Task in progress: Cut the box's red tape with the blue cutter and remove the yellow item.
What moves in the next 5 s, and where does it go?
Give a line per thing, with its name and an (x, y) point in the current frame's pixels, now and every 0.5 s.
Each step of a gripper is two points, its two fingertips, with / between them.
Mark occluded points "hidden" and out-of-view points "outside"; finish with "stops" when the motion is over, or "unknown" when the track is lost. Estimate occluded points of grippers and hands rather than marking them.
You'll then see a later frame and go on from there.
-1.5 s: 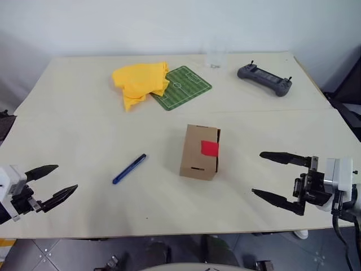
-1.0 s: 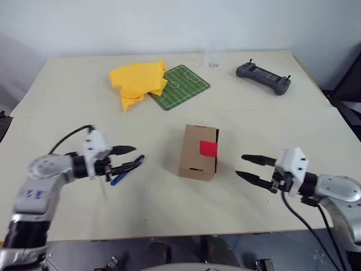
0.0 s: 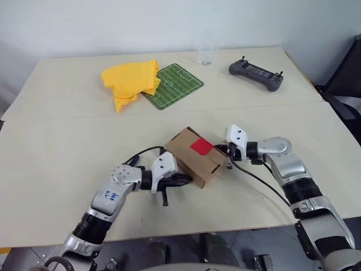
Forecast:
blue cutter: (129, 169) (129, 169) (129, 169) (129, 170) (129, 172) (138, 177) (161, 187) (184, 198) (192, 206) stops
left gripper: (192, 178)/(192, 181) (122, 181)/(132, 191) (52, 183)/(72, 200) (87, 177)/(102, 192) (111, 173)/(122, 183) (134, 178)/(137, 182) (157, 188)/(159, 191) (179, 198)/(180, 201) (188, 205)/(188, 209) stops
right gripper: (213, 147)/(213, 149) (219, 157)/(222, 181) (224, 167)/(230, 213) (225, 159)/(226, 201) (225, 155)/(223, 195) (227, 160)/(223, 197) (229, 176)/(225, 209) (231, 192)/(228, 221) (223, 203)/(221, 212) (211, 206)/(211, 209) (207, 205)/(207, 208)

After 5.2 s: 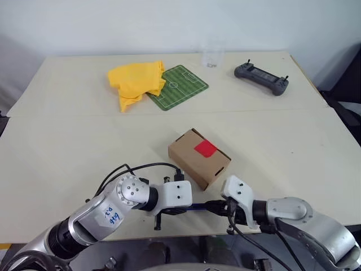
blue cutter: (192, 207) (192, 207) (199, 204) (215, 195) (217, 192) (217, 188) (217, 184) (219, 184) (235, 180) (254, 164) (245, 150)
left gripper: (187, 207)/(187, 211) (188, 206)/(188, 211) (194, 202)/(193, 206) (207, 190)/(205, 195) (209, 188)/(207, 193) (210, 184)/(208, 189) (211, 180)/(209, 185) (202, 175)/(202, 191) (181, 161)/(182, 182) (177, 151)/(178, 155) (190, 146)/(190, 148)
right gripper: (204, 204)/(204, 207) (207, 208)/(207, 214) (218, 203)/(218, 213) (240, 185)/(240, 202) (222, 182)/(218, 194) (215, 182)/(212, 189) (209, 182)/(209, 185) (218, 184)/(218, 187) (245, 183)/(243, 187) (265, 171)/(263, 175) (255, 155)/(253, 159)

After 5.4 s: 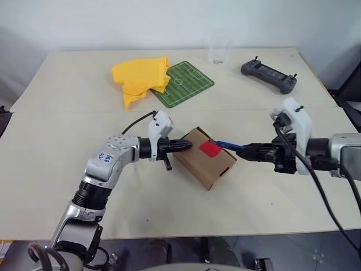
cardboard box with red tape: (205, 158) (205, 158) (205, 158) (205, 158) (205, 158) (205, 158) (206, 158) (208, 159) (210, 160) stops
blue cutter: (230, 146) (225, 137) (222, 137) (223, 136) (223, 134) (220, 132) (223, 139) (229, 143) (232, 146) (235, 148) (239, 150)
left gripper: (192, 143)/(192, 145) (199, 148)/(199, 150) (199, 147)/(199, 150) (199, 148)/(199, 150) (200, 148)/(200, 150) (200, 148)/(200, 150) (201, 148)/(201, 150) (202, 149)/(202, 151) (204, 149)/(204, 152) stops
right gripper: (237, 149)/(236, 152) (230, 139)/(228, 142) (225, 139)/(224, 142) (226, 138)/(225, 141) (228, 136)/(227, 139) (224, 134)/(223, 137) (226, 142)/(225, 145) (233, 149)/(232, 152) (238, 154)/(236, 158) (241, 158)/(239, 161) (246, 163)/(244, 166)

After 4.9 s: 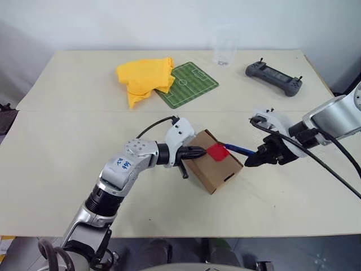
cardboard box with red tape: (212, 161) (211, 161) (208, 160) (210, 160) (214, 161) (213, 161) (212, 160) (205, 160) (201, 159) (200, 161) (195, 166)
blue cutter: (239, 150) (240, 152) (234, 149) (233, 147) (241, 153) (245, 158) (255, 161) (273, 139) (283, 155) stops
left gripper: (206, 150)/(206, 152) (205, 150)/(205, 152) (204, 149)/(204, 151) (207, 149)/(207, 151) (211, 150)/(211, 152) (210, 150)/(210, 152) (209, 149)/(209, 151) (187, 155)/(187, 157) (165, 169)/(165, 172) (172, 174)/(172, 177) (175, 168)/(175, 171)
right gripper: (246, 161)/(244, 165) (246, 167)/(245, 171) (242, 162)/(241, 165) (241, 160)/(240, 164) (250, 167)/(250, 171) (257, 173)/(256, 177) (265, 177)/(263, 181) (272, 150)/(271, 152) (275, 145)/(272, 151) (250, 139)/(246, 147) (217, 168)/(217, 171)

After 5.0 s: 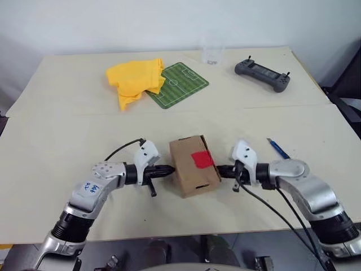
cardboard box with red tape: (195, 166) (193, 169) (194, 169) (194, 169) (196, 169) (200, 170) stops
left gripper: (175, 168)/(175, 171) (162, 178)/(162, 180) (167, 172)/(167, 174) (182, 168)/(182, 170) (192, 166)/(192, 168) (194, 167)/(194, 169) (196, 167)/(196, 169) stops
right gripper: (217, 168)/(217, 171) (227, 173)/(227, 176) (227, 165)/(225, 171) (216, 165)/(215, 169) (217, 166)/(217, 169) (228, 168)/(228, 170) (235, 163)/(234, 165) (219, 156)/(219, 158) (221, 168)/(221, 170) (228, 159)/(228, 161) (219, 163)/(219, 165)

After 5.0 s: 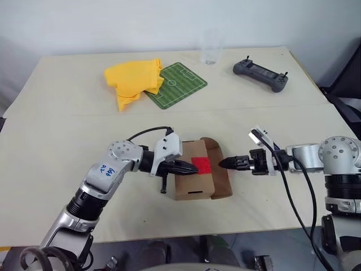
cardboard box with red tape: (201, 169) (200, 169) (202, 169) (232, 150) (244, 141) (242, 140) (238, 140) (233, 143) (233, 144) (230, 146) (225, 151)
blue cutter: (284, 156) (284, 156) (284, 156) (288, 158) (292, 160) (289, 158) (285, 156) (284, 156) (287, 156) (290, 158) (290, 158)
yellow plush toy: hidden hidden hidden hidden hidden hidden hidden (225, 153) (226, 153) (215, 155) (205, 159)
left gripper: (198, 169)/(198, 171) (197, 169)/(197, 171) (197, 168)/(197, 171) (216, 155)/(216, 157) (220, 164)/(220, 165) (210, 158)/(210, 160) (196, 151)/(196, 153) (221, 142)/(221, 144) (219, 145)/(219, 147) (198, 157)/(198, 159) (188, 164)/(188, 165)
right gripper: (219, 163)/(219, 165) (212, 169)/(212, 171) (209, 170)/(209, 172) (242, 149)/(243, 152) (248, 137)/(248, 139) (247, 134)/(248, 136) (246, 130)/(246, 132) (242, 132)/(243, 134) (243, 131)/(244, 133) (249, 135)/(250, 137) (247, 143)/(247, 145)

